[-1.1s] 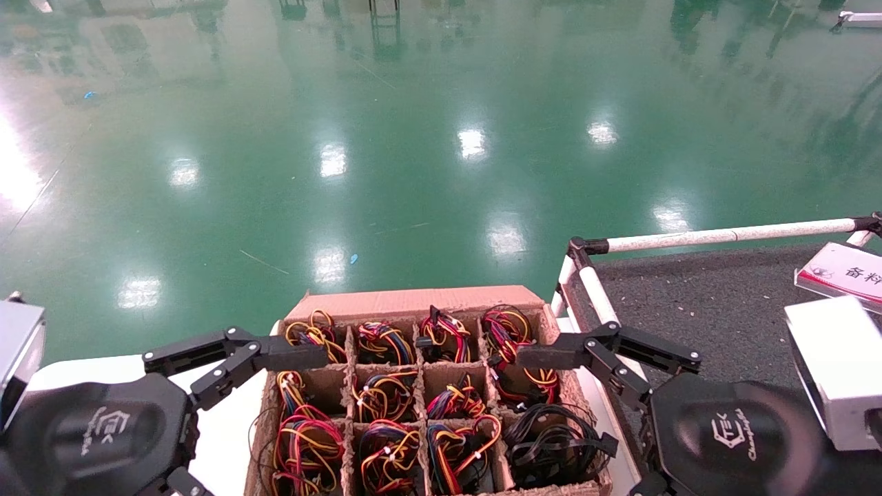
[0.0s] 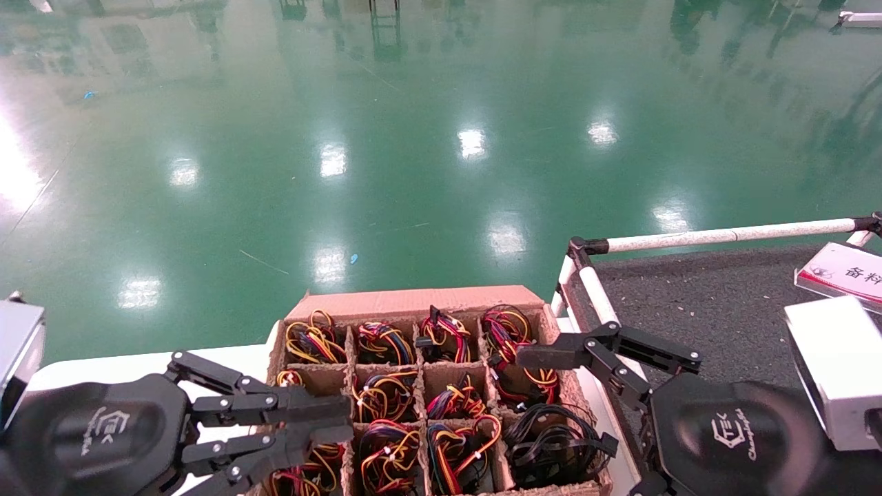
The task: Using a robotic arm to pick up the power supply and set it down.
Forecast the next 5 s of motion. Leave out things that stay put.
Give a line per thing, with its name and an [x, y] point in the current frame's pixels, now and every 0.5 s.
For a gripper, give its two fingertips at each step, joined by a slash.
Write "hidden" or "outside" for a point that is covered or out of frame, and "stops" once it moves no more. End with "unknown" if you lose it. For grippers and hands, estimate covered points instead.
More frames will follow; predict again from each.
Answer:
grey power supply with black cables: [549, 462] [546, 450] [543, 438] [608, 324] [673, 211] [682, 256] [635, 277] [628, 266] stops
left gripper: [350, 406]/[351, 430] [337, 380]/[341, 463] [324, 353]/[331, 495] stops
right gripper: [518, 355]/[513, 495] [530, 354]/[526, 433] [542, 353]/[540, 369] [617, 207]/[615, 222] [693, 62]/[690, 74] [693, 127]/[691, 137] [644, 167]/[639, 176] [631, 175]/[626, 185] [626, 190]/[622, 200] [622, 193]/[619, 203] [623, 209]/[623, 223]

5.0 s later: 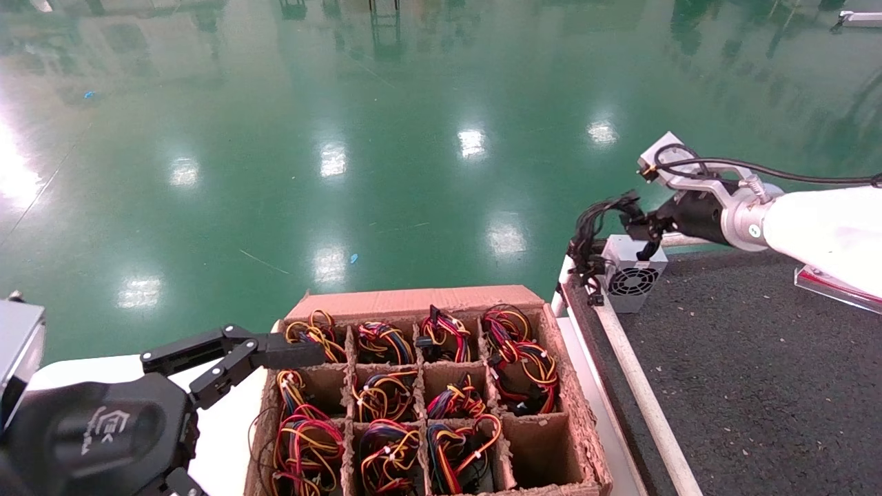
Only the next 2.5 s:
right gripper: [623, 209]/[623, 223] [628, 204]/[607, 222] [633, 199]/[591, 221] [622, 195]/[572, 222] [595, 203]/[550, 236] [576, 216]/[535, 263]

